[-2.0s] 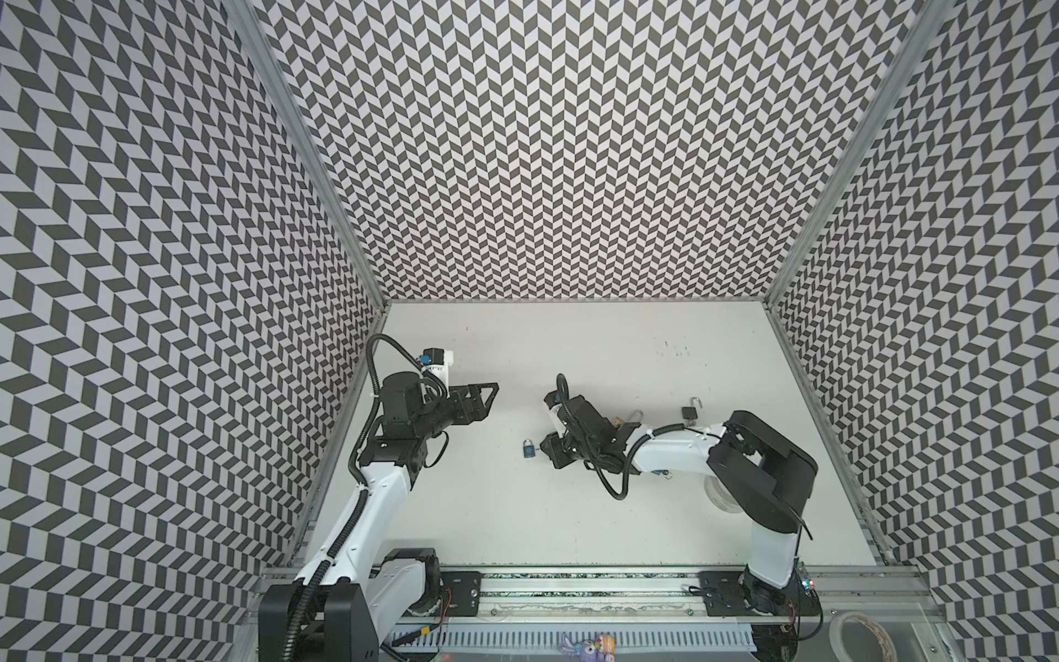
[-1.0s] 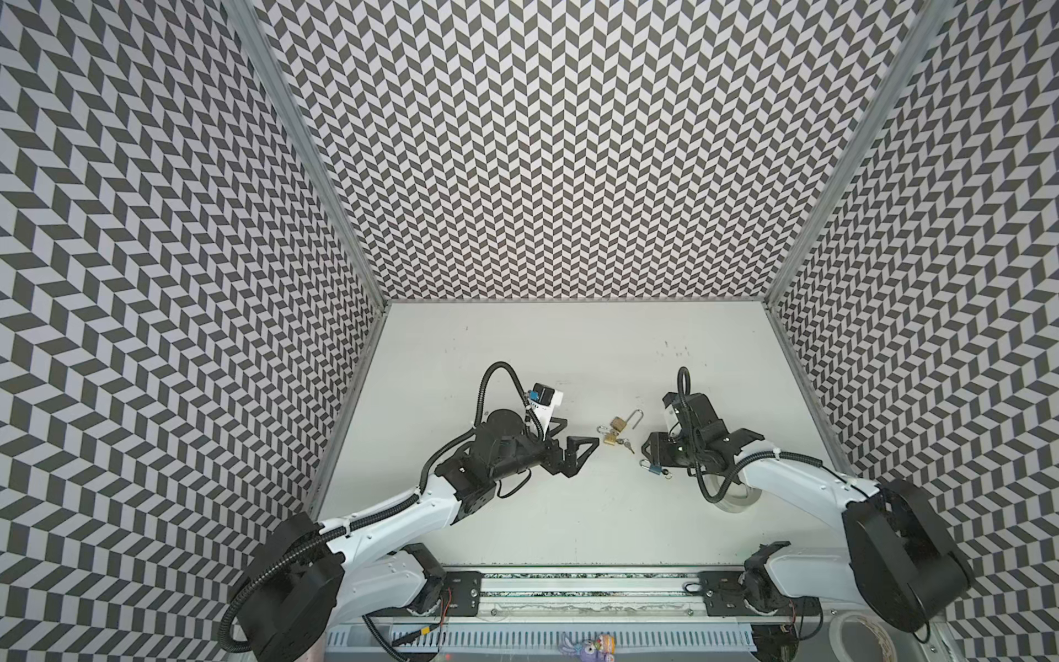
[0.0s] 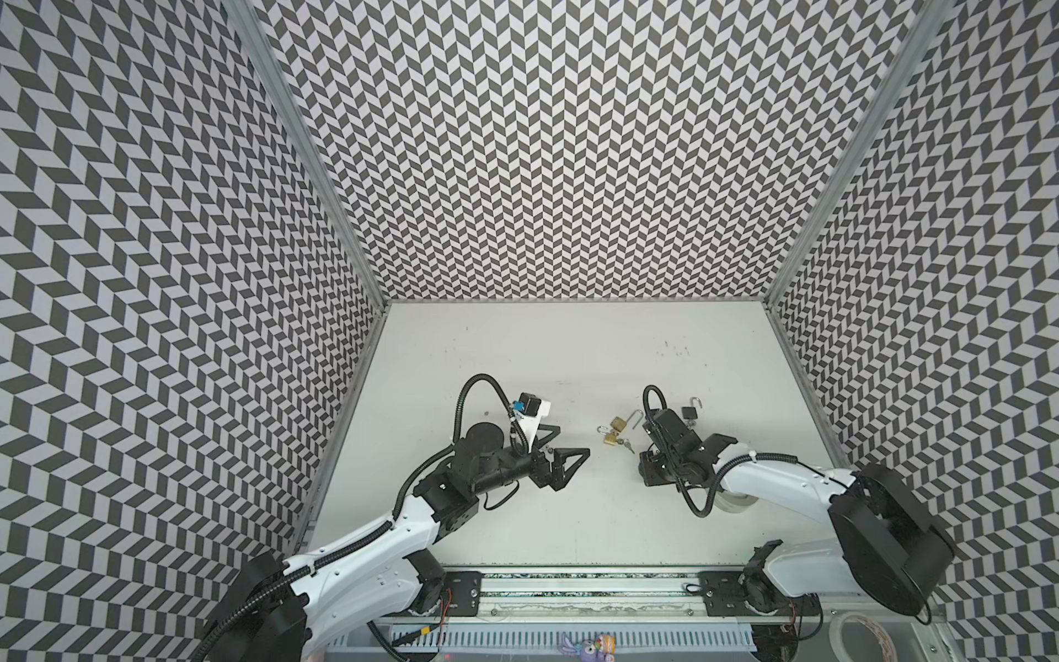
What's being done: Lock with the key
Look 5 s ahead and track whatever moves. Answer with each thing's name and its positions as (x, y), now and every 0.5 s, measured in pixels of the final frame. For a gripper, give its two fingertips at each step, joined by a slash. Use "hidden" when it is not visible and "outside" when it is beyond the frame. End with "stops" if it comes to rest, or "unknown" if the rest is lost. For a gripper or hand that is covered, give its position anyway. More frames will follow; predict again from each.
small blue padlock: hidden hidden hidden hidden (611, 399) (611, 396) (600, 419) (598, 432) stops
left gripper: (591, 450)/(559, 488) (587, 449)/(559, 487) (586, 445)/(558, 483) (579, 414)/(550, 417) (572, 391)/(543, 359) (569, 420)/(550, 365) (579, 433)/(577, 391) (589, 447)/(590, 420) (592, 450)/(593, 431) (593, 446)/(594, 434) (595, 440)/(595, 435)
right gripper: (650, 480)/(642, 460) (649, 480)/(642, 463) (649, 480)/(642, 465) (626, 443)/(625, 431) (607, 409)/(611, 399) (606, 404)/(610, 392) (599, 428)/(602, 414) (596, 440)/(597, 427) (592, 442)/(594, 431) (593, 444)/(594, 427) (595, 444)/(595, 415)

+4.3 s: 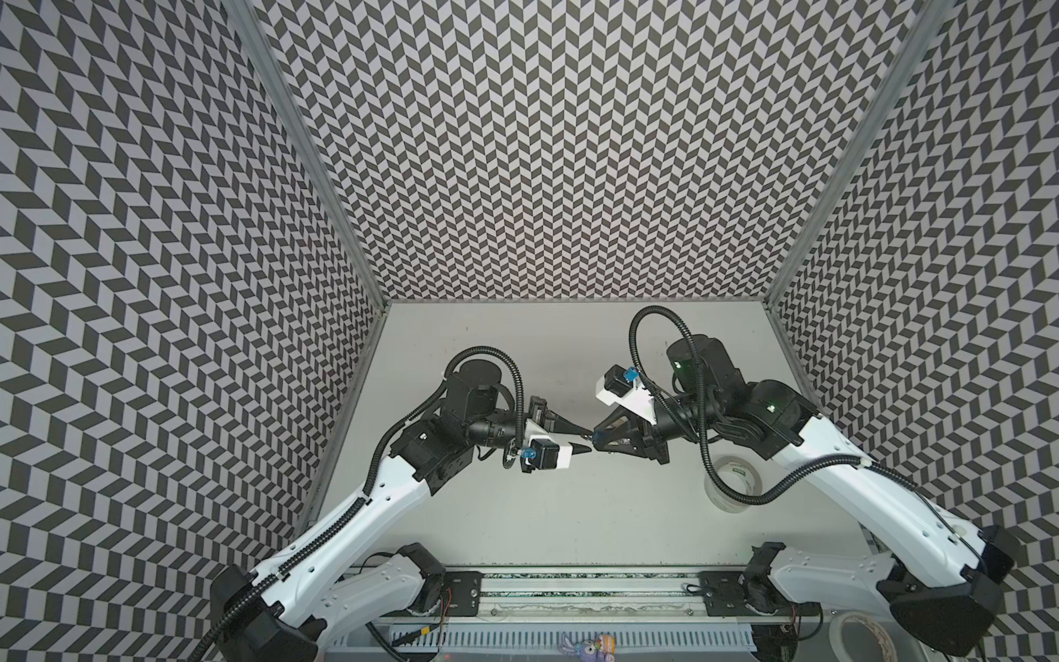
left gripper: (592, 449)/(594, 434) (594, 442)/(595, 435) (589, 435)/(589, 431) (574, 429)/(574, 423) (574, 429)/(574, 422) (574, 429)/(574, 422) (575, 430)/(575, 423) (571, 437)/(568, 414) (571, 439)/(568, 415) (572, 436)/(572, 423) (574, 435)/(572, 424)
right gripper: (592, 444)/(594, 432) (594, 444)/(595, 420) (599, 442)/(600, 405) (603, 439)/(606, 393) (589, 439)/(589, 405) (584, 439)/(582, 412) (582, 435)/(581, 420) stops

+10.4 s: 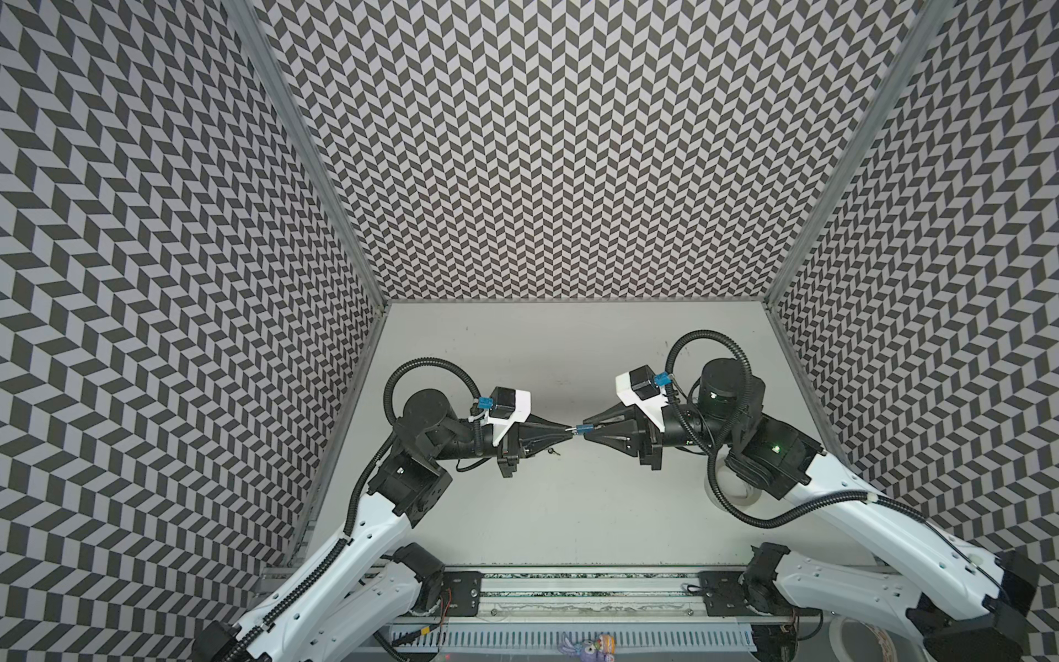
small blue padlock: (582, 429) (584, 430) (586, 432) (581, 427) (581, 428) (590, 436) (592, 436) (582, 422) (569, 417) (559, 422) hidden
small silver key: hidden hidden hidden hidden (597, 428) (605, 436) (607, 436) (619, 422) (632, 413) (640, 413) (646, 418)
right gripper: (584, 435)/(584, 422) (584, 435)/(584, 423) (586, 438)/(586, 425) (596, 439)/(597, 418) (605, 440)/(606, 410) (604, 442)/(603, 419) (604, 438)/(603, 428) (618, 424)/(619, 417) (632, 415)/(633, 409) (640, 415)/(640, 410) (646, 420)/(648, 415)

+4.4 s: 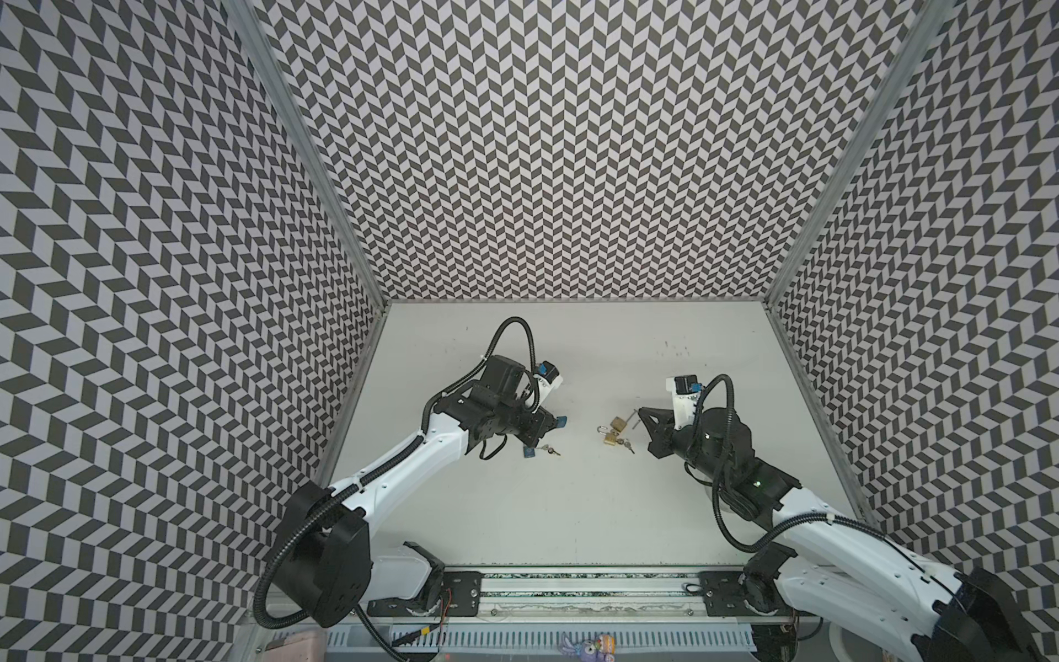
small silver key: (639, 412) (645, 417) (650, 421) (650, 425) (650, 427) (649, 429) (642, 430) (587, 440) hidden hidden hidden
left gripper: (556, 425)/(554, 420) (560, 434)/(556, 429) (562, 441)/(557, 436) (561, 444)/(554, 438) (564, 442)/(552, 436) (569, 434)/(548, 430) (572, 414)/(551, 414) (539, 404)/(521, 440) (533, 402)/(520, 439) (525, 402)/(515, 440) (549, 411)/(534, 449)
right gripper: (639, 414)/(639, 409) (645, 419)/(646, 414) (651, 425)/(652, 420) (651, 428)/(653, 423) (650, 429)/(652, 424) (649, 430)/(650, 425) (642, 432)/(644, 427) (589, 444)/(589, 439) (579, 439)/(577, 432) (576, 440)/(574, 432) (578, 449)/(566, 425)

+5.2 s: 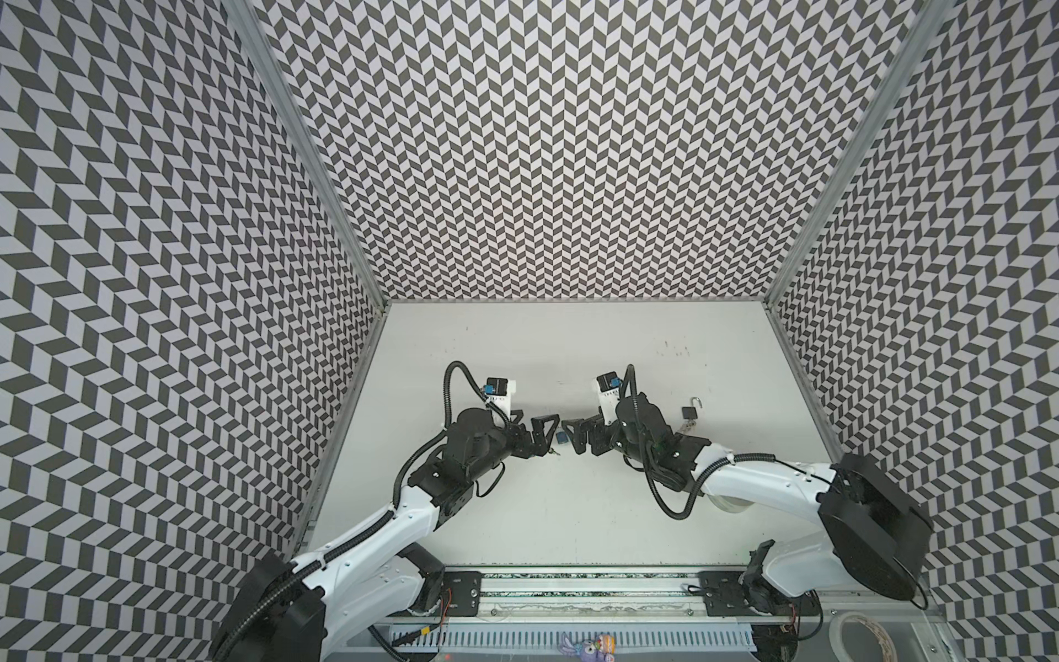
brass padlock with keys: hidden hidden hidden hidden hidden hidden hidden hidden (603, 401) (597, 411) (592, 422)
left gripper: (559, 415)/(543, 453) (570, 416)/(550, 453) (567, 411)/(546, 447) (560, 411)/(539, 448) (558, 411)/(536, 447) (555, 412)/(533, 447) (549, 400)/(524, 422) (543, 385)/(514, 391) (542, 367)/(509, 354) (551, 386)/(531, 352) (561, 420)/(556, 367)
right gripper: (579, 453)/(563, 422) (602, 450)/(584, 426) (613, 450)/(596, 431) (611, 453)/(594, 435) (613, 453)/(598, 435) (614, 452)/(603, 437) (614, 439)/(605, 425) (614, 424)/(605, 410) (602, 412)/(602, 400) (597, 423)/(598, 408) (596, 435)/(594, 417)

